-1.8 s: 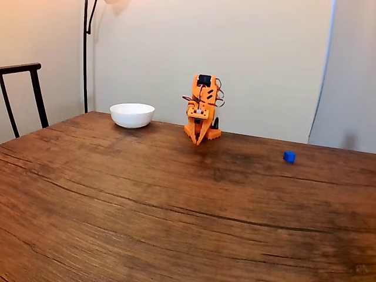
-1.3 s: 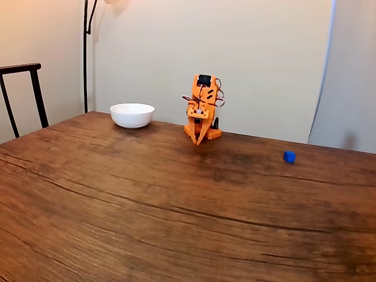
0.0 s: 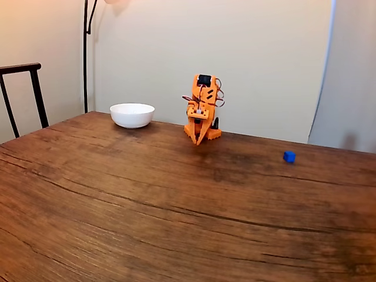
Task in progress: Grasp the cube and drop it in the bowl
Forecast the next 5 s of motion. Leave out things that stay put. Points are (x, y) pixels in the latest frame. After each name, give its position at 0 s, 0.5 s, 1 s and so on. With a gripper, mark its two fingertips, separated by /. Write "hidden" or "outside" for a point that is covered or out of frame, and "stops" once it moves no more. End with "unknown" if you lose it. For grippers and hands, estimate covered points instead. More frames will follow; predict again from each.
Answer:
gripper: (193, 142)/(194, 142) (193, 142)/(194, 142) (212, 134)/(212, 134) (240, 108)/(240, 108) (258, 104)/(258, 104) (280, 113)/(280, 113) (291, 125)/(291, 125) (295, 132)/(294, 131) (297, 138)/(292, 134) (301, 147)/(293, 143) (300, 148)/(290, 145)

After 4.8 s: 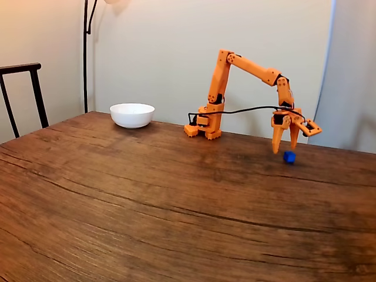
blue cube: (289, 157) (289, 157) (289, 157) (290, 157) (293, 156) (284, 145) (265, 126) (220, 102) (163, 82) (127, 84) (123, 93)
gripper: (301, 146)/(292, 143) (302, 154)/(291, 150) (302, 154)/(292, 150) (302, 155)/(295, 153) (302, 157)/(298, 156) (298, 155)/(295, 153) (277, 133)/(280, 132) (229, 112)/(238, 112) (146, 80)/(149, 79) (122, 85)/(118, 83) (119, 99)/(114, 98)

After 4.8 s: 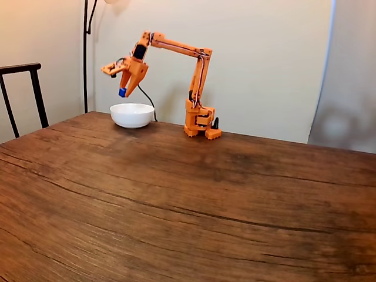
gripper: (118, 94)/(114, 92) (121, 95)/(117, 93) (126, 97)/(117, 94) (125, 97)/(115, 94) (129, 87)/(129, 87) (151, 78)/(151, 78) (181, 83)/(181, 83) (192, 91)/(192, 91) (198, 118)/(199, 118) (197, 138)/(197, 138) (195, 142)/(195, 142)

